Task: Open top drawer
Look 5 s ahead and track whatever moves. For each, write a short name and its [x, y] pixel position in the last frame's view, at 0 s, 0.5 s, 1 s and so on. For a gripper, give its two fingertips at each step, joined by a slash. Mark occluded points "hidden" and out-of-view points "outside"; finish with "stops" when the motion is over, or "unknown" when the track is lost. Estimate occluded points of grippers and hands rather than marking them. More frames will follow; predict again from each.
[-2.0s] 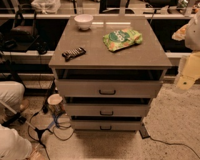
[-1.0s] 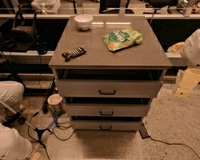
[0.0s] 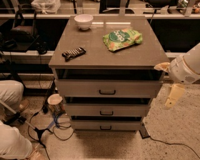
gray drawer with black handle: [108, 84] [108, 84] [108, 84] [108, 84] [108, 84] [108, 84] [108, 85] [108, 87] stops
robot gripper with yellow fingers: [154, 68]/[167, 108] [152, 73]/[161, 110] [148, 76]/[155, 112] [144, 76]/[147, 110] [141, 76]/[142, 109] [138, 77]/[139, 105] [138, 80]/[136, 98] [139, 84]/[138, 95] [139, 85]/[138, 97] [139, 85]/[137, 97] [139, 85]/[137, 100]

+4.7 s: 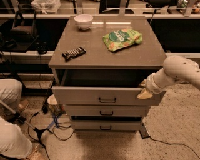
gray drawer with black handle: [108, 88] [108, 88] [108, 88] [108, 88] [108, 88] [108, 88] [108, 88] [109, 90] [109, 94] [109, 95] [109, 96]
robot gripper with yellow fingers: [139, 85]/[137, 97] [138, 85]/[137, 102] [139, 81]/[141, 108] [139, 79]/[144, 112] [138, 80]/[145, 113] [136, 83]/[147, 116] [136, 86]/[144, 114] [136, 91]/[141, 111] [137, 100]/[141, 110] [140, 102]/[143, 112] [143, 103]/[146, 113]

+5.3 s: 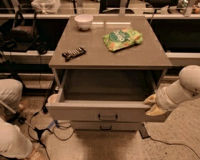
gray drawer with black handle: [109, 96] [109, 97] [109, 97] [109, 98] [109, 100] [109, 103] stops
robot gripper with yellow fingers: [143, 103]/[146, 113] [144, 104]/[146, 118] [142, 100]/[151, 126] [141, 98]/[155, 132] [143, 106]/[153, 131] [145, 115]/[150, 129] [147, 117]/[150, 128] [149, 117]/[152, 128] [150, 118]/[153, 129] [159, 104]/[168, 130] [167, 91]/[182, 131]

